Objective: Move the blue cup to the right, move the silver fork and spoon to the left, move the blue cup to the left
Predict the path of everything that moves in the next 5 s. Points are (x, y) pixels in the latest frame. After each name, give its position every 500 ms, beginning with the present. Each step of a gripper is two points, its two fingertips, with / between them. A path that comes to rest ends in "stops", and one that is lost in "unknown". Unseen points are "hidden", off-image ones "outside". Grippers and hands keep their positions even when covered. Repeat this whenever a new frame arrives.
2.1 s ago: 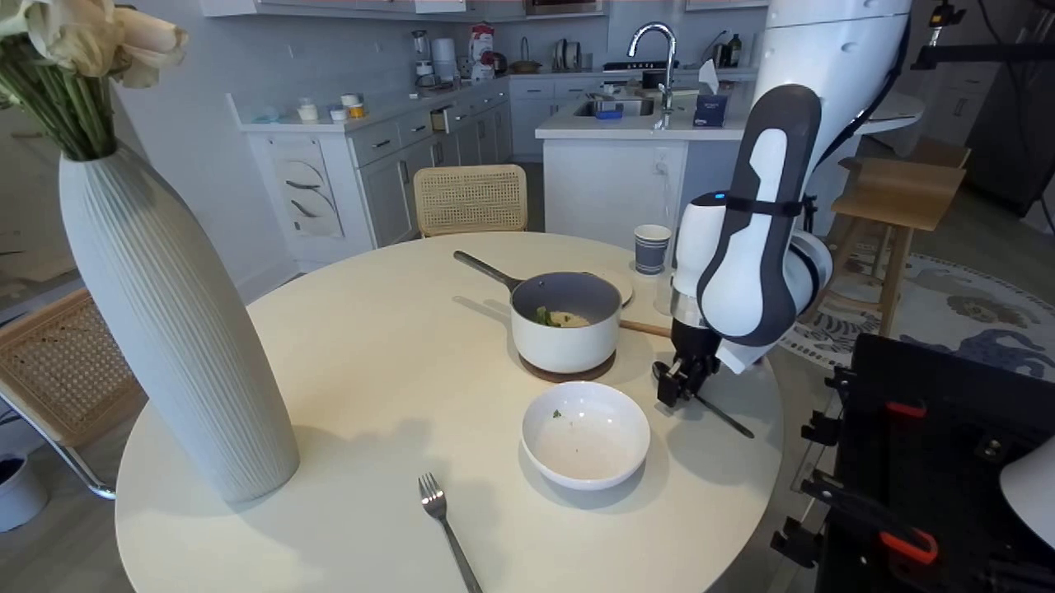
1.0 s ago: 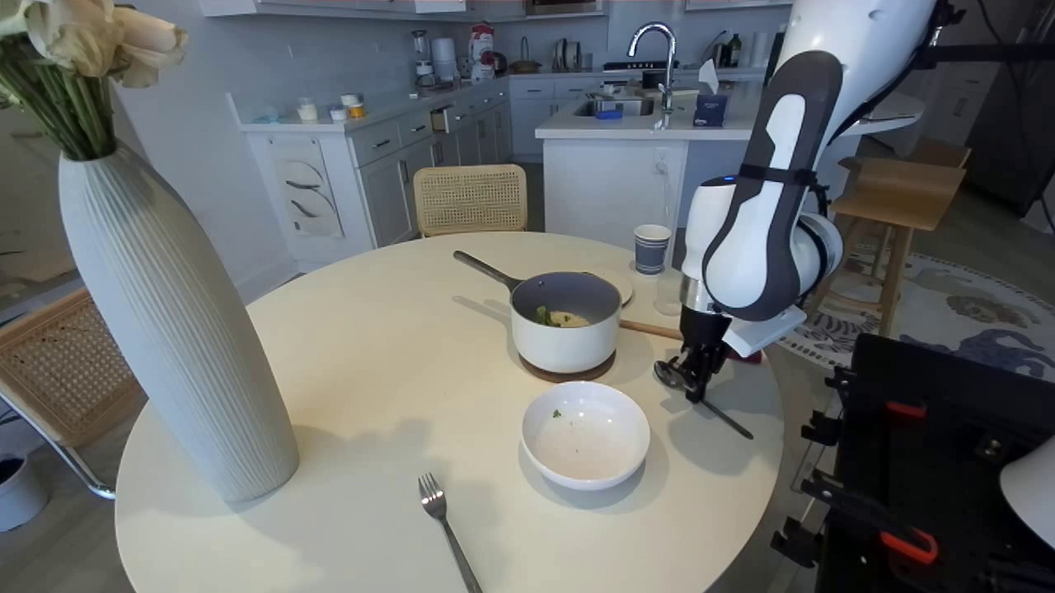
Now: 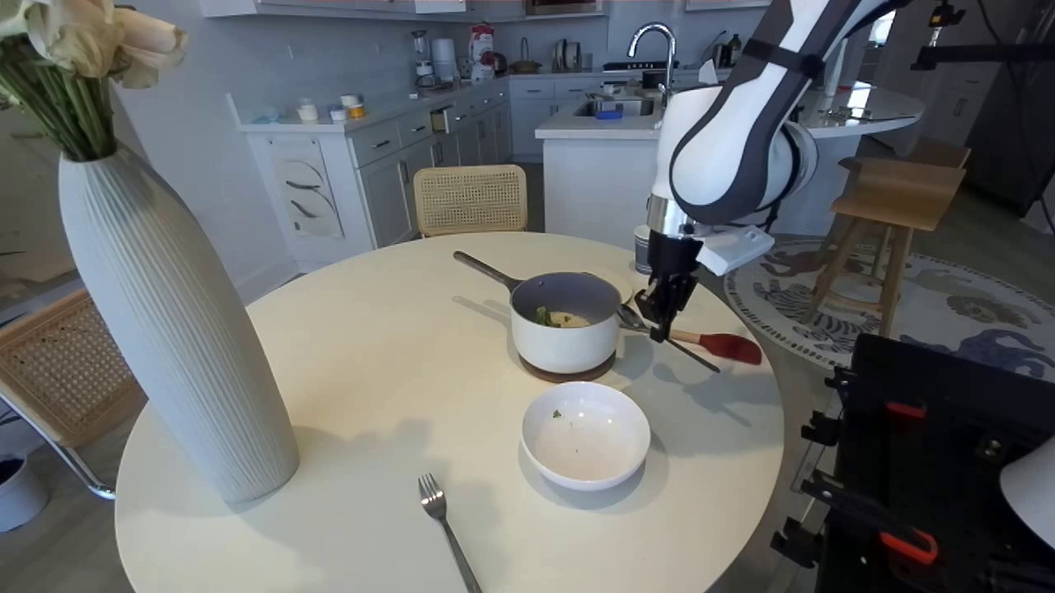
silver spoon: (664, 338) (614, 325) (533, 357) (468, 405) (470, 443) (474, 476) (488, 484) (502, 491) (515, 498) (519, 499) (523, 501)
gripper: (661, 336)/(658, 338) (609, 323)/(606, 325) (527, 353)/(523, 356) (468, 399)/(462, 402) (465, 448)/(459, 452) (470, 467)/(464, 471) (485, 476)/(479, 480) (502, 484)/(496, 488) (514, 489)/(508, 493) (520, 481)/(515, 484) (524, 488)/(519, 492)

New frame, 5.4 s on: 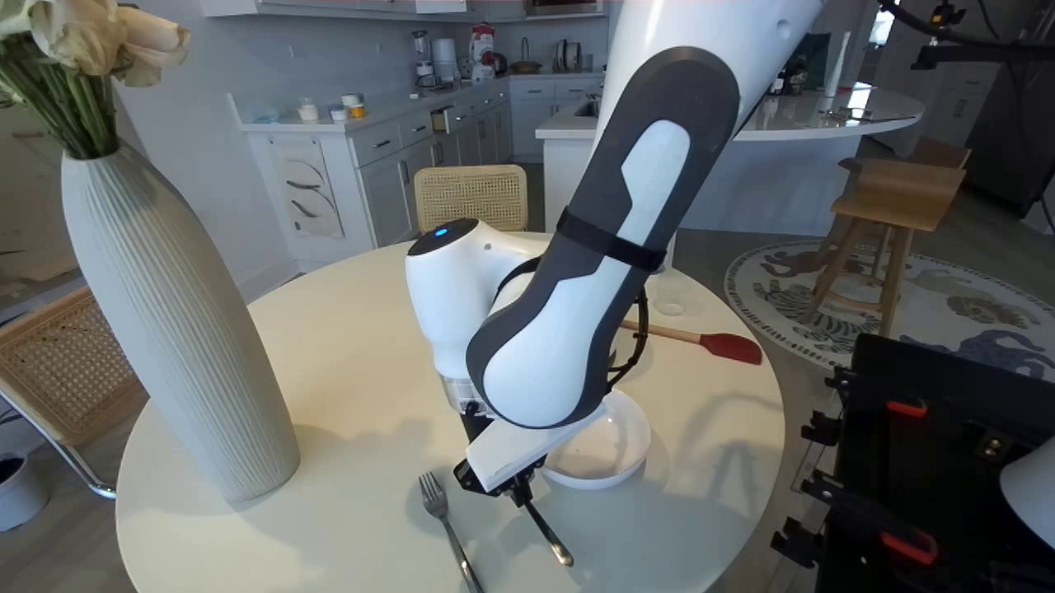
silver spoon: (526, 502) (522, 510) (516, 513) (509, 510) stops
gripper: (523, 494)/(518, 498) (519, 501)/(514, 505) (512, 505)/(507, 508) (506, 500)/(500, 504) (510, 494)/(487, 509) (511, 472)/(456, 508) (484, 435)/(421, 471) (517, 388)/(456, 423) (605, 298)/(566, 328) (671, 226)/(651, 250) (684, 202)/(668, 222)

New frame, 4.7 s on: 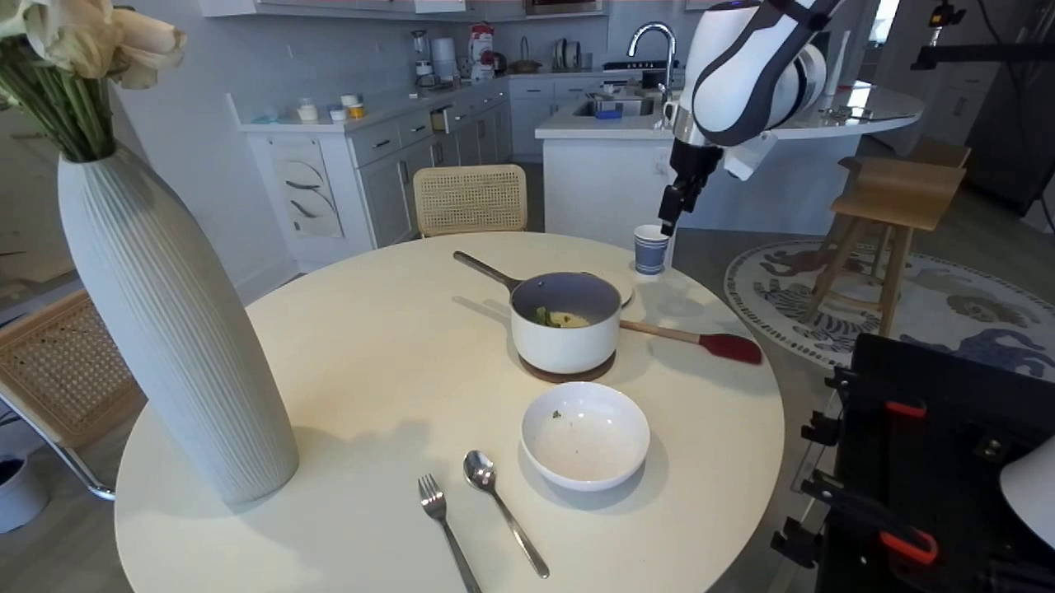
blue paper cup: (651, 249) (651, 249) (651, 249) (651, 249) (651, 249) (644, 249) (641, 244) (626, 221) (624, 214) (642, 229) (659, 244)
gripper: (686, 210)/(667, 233) (674, 204)/(659, 224) (651, 217)/(636, 236) (648, 228)/(633, 247) (641, 232)/(630, 246) (633, 235)/(631, 237) (635, 233)/(635, 234) (624, 203)/(623, 203) (591, 179)/(590, 180) (600, 173)/(600, 174) (640, 194)/(641, 194)

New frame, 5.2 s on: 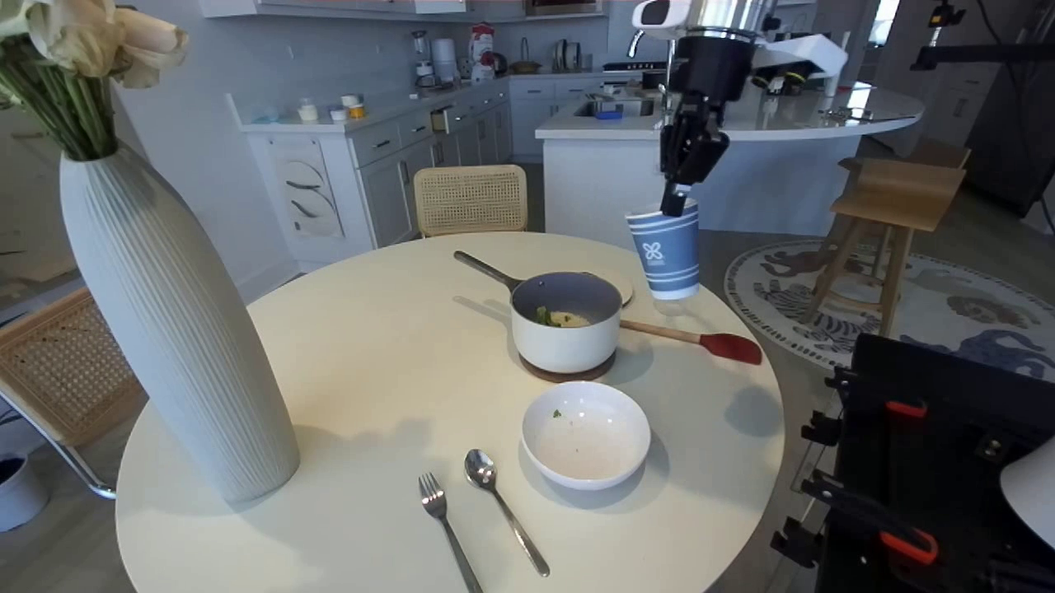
blue paper cup: (666, 250) (693, 260) (682, 267) (674, 304) (670, 329) (671, 343) (684, 347) (695, 357) (698, 363) (690, 367) (677, 371)
gripper: (667, 213)/(667, 213) (694, 224)/(695, 225) (683, 244)/(683, 245) (670, 284)/(670, 285) (665, 315)/(665, 316) (665, 331)/(665, 332) (678, 337)/(678, 338) (690, 349)/(690, 350) (695, 357)/(695, 359) (684, 358)/(683, 359) (666, 369)/(666, 370)

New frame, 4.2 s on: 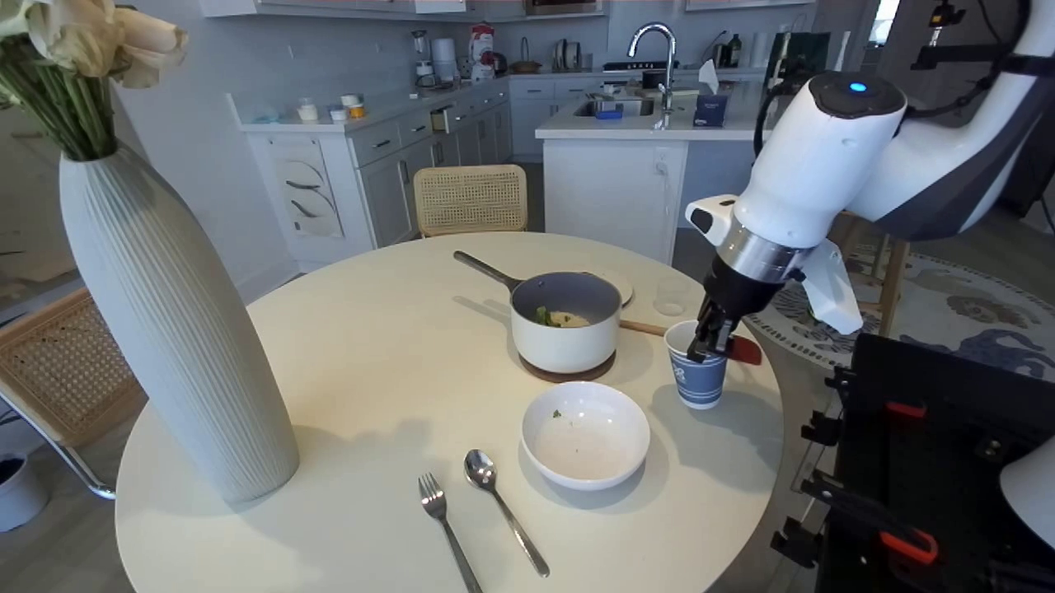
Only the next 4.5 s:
blue paper cup: (697, 364) (685, 369) (673, 373) (676, 376) stops
gripper: (692, 357)/(692, 359) (676, 361)/(676, 362) (662, 372)/(662, 377) (664, 363)/(660, 394) (660, 343)/(652, 385) (652, 322)/(648, 360) (650, 311)/(650, 347) stops

